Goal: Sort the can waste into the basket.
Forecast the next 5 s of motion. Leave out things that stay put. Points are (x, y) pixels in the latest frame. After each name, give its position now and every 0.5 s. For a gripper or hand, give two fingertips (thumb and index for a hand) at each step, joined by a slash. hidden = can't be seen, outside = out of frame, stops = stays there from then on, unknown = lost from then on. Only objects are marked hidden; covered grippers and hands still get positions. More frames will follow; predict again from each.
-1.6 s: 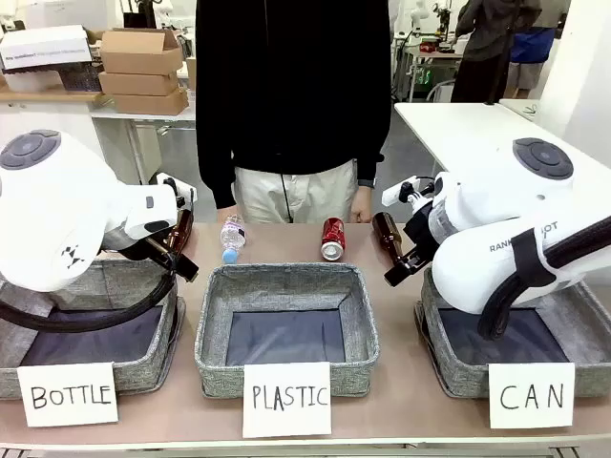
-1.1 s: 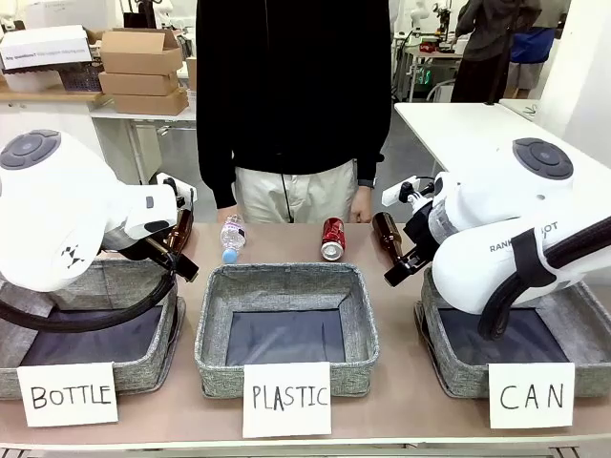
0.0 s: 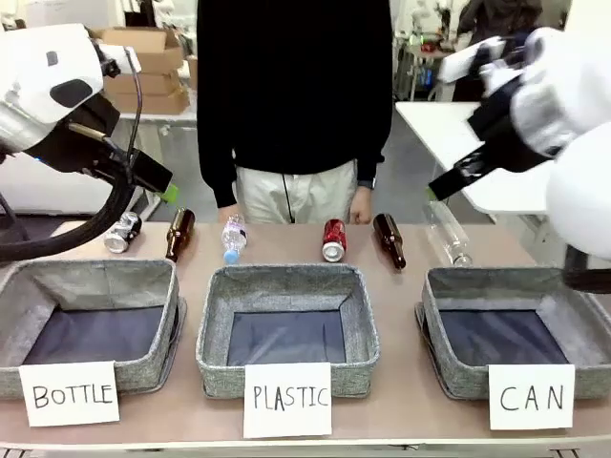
large clear plastic bottle: (448, 235) (448, 235) (448, 235) (448, 235) (413, 191) (326, 81) (290, 87) (278, 253) (285, 331) (289, 329) (289, 327)
hand on the left: (240, 227)/(231, 235) (240, 227)/(231, 235) (240, 227)/(231, 235) (239, 227)/(231, 235) (238, 227)/(230, 235) (237, 227)/(228, 235) (233, 225)/(225, 232) (229, 221)/(222, 228) (226, 218)/(220, 225) (227, 220)/(220, 228) (225, 224)/(217, 232)
hand on the right: (351, 220)/(358, 225) (350, 220)/(357, 225) (350, 220)/(356, 224) (382, 213)/(402, 222) (395, 174)/(413, 185) (343, 75)/(318, 94) (311, 73)/(298, 105) (290, 232)/(319, 264) (297, 285)/(323, 303) (326, 188)/(331, 203) (339, 217)/(345, 223)
robot's left gripper: (172, 198)/(127, 185) (173, 191)/(130, 185) (69, 123)/(73, 166) (14, 81)/(48, 143) (17, 85)/(47, 147) (16, 84)/(46, 146) (26, 87)/(53, 149) (39, 97)/(57, 154) (118, 140)/(96, 174) (139, 202)/(107, 219) (143, 200)/(112, 218)
robot's right gripper: (473, 164)/(429, 189) (462, 179)/(420, 192) (490, 177)/(481, 145) (535, 160)/(554, 102) (524, 170)/(538, 114) stops

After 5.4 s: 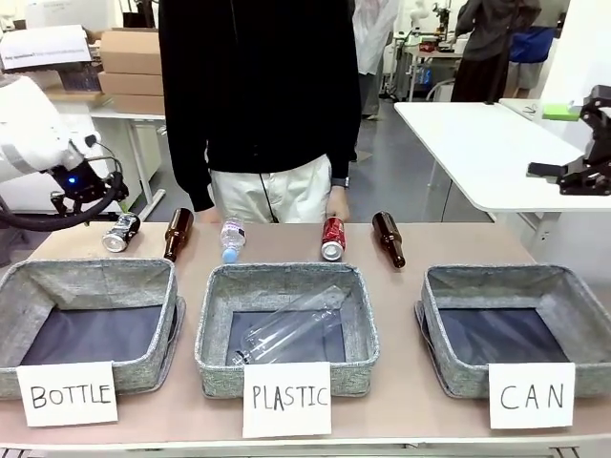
black and silver can: (121, 232) (132, 232) (132, 231) (134, 227) (120, 214) (78, 225) (77, 248) (170, 224) (283, 240) (397, 256) (491, 293)
small plastic bottle with blue cap: (232, 239) (232, 239) (232, 239) (232, 239) (234, 239) (246, 219) (271, 120) (286, 16) (288, 19) stops
hand on the left: (221, 225)/(213, 233) (221, 225)/(213, 233) (229, 224)/(221, 231) (240, 210)/(232, 216) (250, 207)/(239, 210) (258, 210)/(242, 219) (270, 114)/(265, 130) (273, 17)/(283, 33) (274, 21)/(286, 36) (276, 24)/(288, 39) (277, 25)/(290, 40)
hand on the right: (327, 218)/(335, 224) (328, 219)/(336, 225) (335, 218)/(342, 225) (340, 219)/(347, 225) stops
robot's left gripper: (125, 212)/(90, 223) (147, 227)/(112, 235) (139, 234)/(132, 236) (141, 233)/(137, 234) (145, 216)/(131, 221) (95, 227)/(81, 232) (87, 253)/(73, 256) (249, 191)/(239, 185) (433, 221)/(427, 206) (496, 282)/(490, 266) (489, 282)/(482, 260)
robot's right gripper: (526, 169)/(541, 113) (526, 169)/(541, 113) (526, 169)/(541, 113) (526, 169)/(541, 113) (526, 169)/(541, 113) (526, 168)/(541, 113) (526, 169)/(540, 114) outside outside outside outside

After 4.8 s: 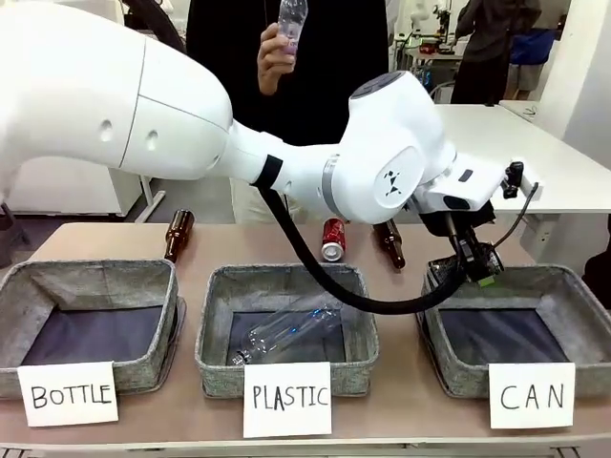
black and silver can: (465, 265) (531, 335) (540, 348) stops
small plastic bottle with blue cap: (291, 23) (292, 21) (292, 21) (291, 23) (260, 155) (229, 296) (228, 335) stops
hand on the left: (277, 26)/(289, 41) (278, 24)/(290, 39) (278, 24)/(289, 39) (277, 24)/(289, 40) (266, 143)/(260, 157) (256, 264)/(234, 279) (255, 268)/(239, 290) (236, 242)/(225, 255) (227, 226)/(218, 234) (230, 225)/(222, 232) (226, 214)/(215, 220)
hand on the right: (342, 219)/(348, 225) (343, 219)/(349, 225) (343, 219)/(349, 225) (343, 219)/(350, 225) (344, 218)/(351, 224) (345, 217)/(351, 223) (344, 216)/(350, 223) (334, 216)/(341, 223) (329, 216)/(336, 222) (331, 216)/(338, 223) (337, 217)/(344, 223)
robot's left gripper: (492, 288)/(481, 256) (490, 284)/(479, 252) (458, 284)/(450, 251) (247, 231)/(234, 212) (37, 268)/(30, 282) (95, 257)/(82, 263) (87, 254)/(73, 262) stops
robot's right gripper: outside outside outside outside outside outside outside outside (541, 172)/(503, 149) (470, 180)/(427, 174) (425, 183)/(388, 169)

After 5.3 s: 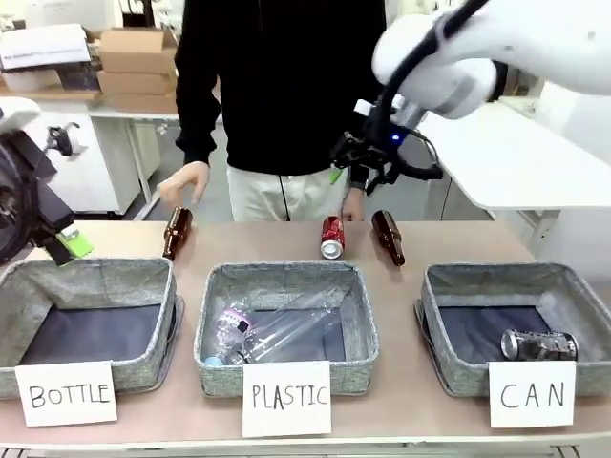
red can: (332, 239) (332, 239) (332, 239) (335, 236) (338, 230) (345, 219) (408, 198) (499, 225) (526, 267) (516, 272) (500, 304)
brown glass bottle: (178, 234) (192, 201) (262, 40) (255, 34) (170, 180) (86, 324) (98, 334) stops
hand on the left: (195, 201)/(175, 205) (204, 199)/(183, 204) (249, 35)/(265, 64) (247, 29)/(261, 47) (192, 178)/(169, 197) (111, 309)/(61, 319) (169, 260)/(129, 268) (233, 195)/(226, 203) (227, 226)/(219, 233) (224, 228)/(216, 235) (231, 227)/(223, 234)
hand on the right: (343, 217)/(349, 223) (341, 218)/(347, 224) (341, 218)/(347, 224) (341, 218)/(347, 224) (339, 218)/(346, 224) (337, 218)/(344, 224) (336, 219)/(343, 226) (332, 220)/(339, 225) (331, 218)/(338, 224) (339, 221)/(349, 226) (354, 229)/(373, 233)
robot's right gripper: (368, 196)/(334, 183) (354, 232)/(319, 224) (351, 253)/(318, 250) (344, 250)/(323, 248) (338, 251)/(330, 250) (337, 247)/(332, 247) (398, 204)/(393, 204) (525, 270)/(520, 270) (529, 309)/(523, 309) (532, 293)/(512, 290) (536, 269)/(500, 265)

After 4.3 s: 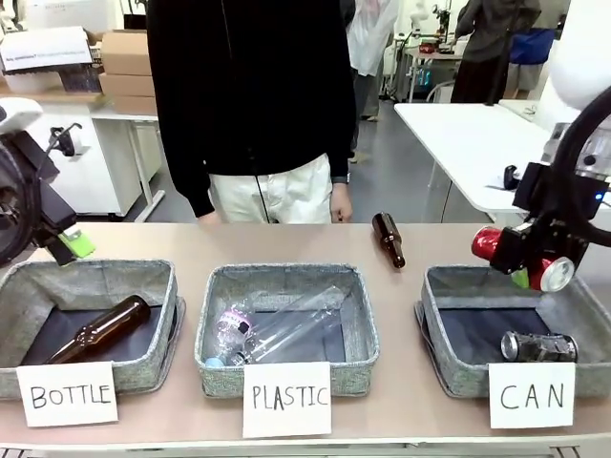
red can: (522, 259) (506, 291) (491, 323) (481, 343) stops
brown glass bottle: (99, 333) (99, 333) (99, 333) (99, 333) (99, 333) (99, 333) (99, 333) (99, 333) (95, 334) (81, 332) (74, 331)
brown glass bottle: (389, 239) (389, 239) (389, 239) (353, 229) (286, 8) (281, 13) (229, 91) (173, 186) (114, 323) (120, 330) (124, 335)
hand on the left: (221, 228)/(213, 236) (228, 227)/(220, 235) (235, 226)/(227, 233) (239, 225)/(230, 233) (244, 220)/(236, 227) (264, 27)/(273, 60) (231, 93)/(230, 127) (190, 183)/(174, 209) (140, 308)/(102, 300) (183, 209)/(171, 214) (216, 179)/(215, 189)
hand on the right: (333, 218)/(340, 223) (348, 226)/(363, 230) (363, 234)/(387, 236) (341, 224)/(364, 239) (299, 0)/(282, 21) (293, 0)/(278, 27) (322, 121)/(319, 136) (345, 218)/(351, 224) (342, 216)/(347, 222) stops
robot's right gripper: (528, 297)/(513, 296) (543, 281)/(500, 275) (541, 254)/(494, 249) (514, 250)/(471, 241) (455, 171)/(450, 129) (455, 176)/(447, 136) stops

